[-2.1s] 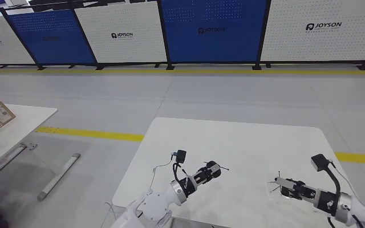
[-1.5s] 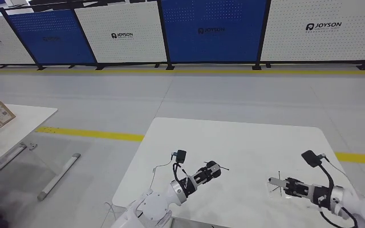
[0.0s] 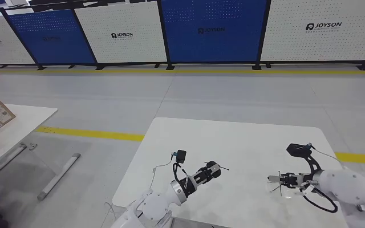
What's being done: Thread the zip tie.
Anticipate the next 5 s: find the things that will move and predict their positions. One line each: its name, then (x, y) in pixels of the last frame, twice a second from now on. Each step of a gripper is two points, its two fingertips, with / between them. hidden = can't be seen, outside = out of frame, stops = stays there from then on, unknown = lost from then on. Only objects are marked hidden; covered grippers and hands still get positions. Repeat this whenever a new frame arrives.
black zip tie: (280, 184) (280, 184) (280, 184) (280, 184) (280, 184) (280, 184) (280, 184) (281, 181) (283, 177) (284, 173) (283, 168)
robot's right gripper: (268, 178)/(300, 182) (259, 174)/(290, 178) (260, 175)/(291, 179) (271, 180)/(290, 183) (273, 180)/(288, 184) (272, 180)/(283, 183) (272, 181)/(282, 183) (273, 181)/(279, 183) (277, 180)/(277, 180) (282, 171)/(282, 171) (282, 171)/(282, 171)

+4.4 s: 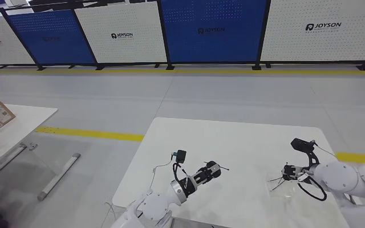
black zip tie: (217, 165) (217, 165) (217, 165) (221, 165) (226, 162) stops
black zip tie: (284, 173) (283, 169) (286, 163) (289, 160) (289, 160) (286, 159) (278, 158) (271, 157) (258, 159) (253, 158) (250, 157)
robot's left gripper: (220, 164)/(220, 164) (220, 164)/(220, 164) (220, 164)/(220, 164) (223, 163)/(223, 163) (231, 164)/(231, 164) (228, 159)/(228, 159) stops
robot's right gripper: (282, 172)/(282, 172) (282, 171)/(283, 171) (287, 157)/(288, 157) (287, 157)/(288, 157) (287, 157)/(288, 157) (287, 157)/(288, 157) (272, 154)/(272, 154) (269, 153)/(269, 154) (253, 156)/(253, 156) (252, 155)/(252, 155) (248, 155)/(248, 155)

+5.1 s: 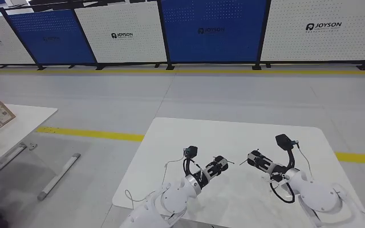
black zip tie: (250, 157) (250, 157) (255, 156) (250, 163) (256, 164) (261, 164) (257, 162) (253, 161) (252, 164) stops
robot's right gripper: (248, 155)/(248, 155) (248, 155)/(248, 155) (254, 153)/(254, 153) (249, 159)/(249, 159) (260, 159)/(260, 159) (260, 161)/(260, 161) (249, 157)/(250, 157) (254, 158)/(254, 158) (250, 163)/(250, 163) stops

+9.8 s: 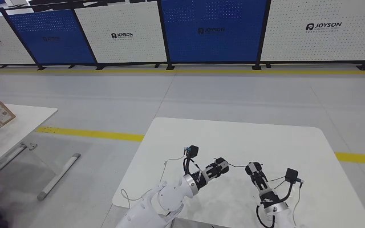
black zip tie: (250, 166) (247, 166) (246, 166) (244, 167) (241, 167) (242, 166) stops
robot's right gripper: (249, 162)/(249, 162) (247, 162)/(247, 162) (246, 163)/(246, 163) (244, 163)/(244, 163) (242, 163)/(242, 163) (242, 162)/(242, 162) (243, 162)/(243, 162) (244, 162)/(244, 162) (242, 162)/(242, 162) (241, 162)/(241, 162) (242, 160)/(243, 165)

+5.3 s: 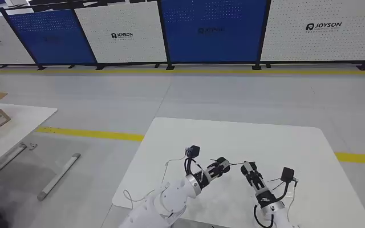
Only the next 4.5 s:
black zip tie: (222, 162) (223, 163) (223, 163) (223, 163) (224, 163) (223, 158) (222, 154) (221, 154) (222, 156) (225, 157)
black zip tie: (242, 163) (243, 164) (243, 165) (243, 165) (243, 164) (242, 159) (240, 155) (239, 154) (241, 156) (245, 158)
robot's left gripper: (230, 161)/(230, 161) (231, 162)/(231, 162) (231, 163)/(232, 163) (228, 161)/(232, 160) (229, 160)/(229, 160) (228, 157)/(228, 157) (228, 154)/(228, 154) (225, 151)/(225, 151) (227, 153)/(227, 153) (229, 154)/(229, 154)
robot's right gripper: (244, 161)/(245, 163) (244, 162)/(244, 162) (245, 162)/(245, 162) (246, 162)/(246, 162) (245, 162)/(245, 162) (241, 161)/(243, 163) (245, 162)/(249, 170) (235, 167)/(253, 168) (229, 171)/(251, 167) (230, 169)/(253, 166)

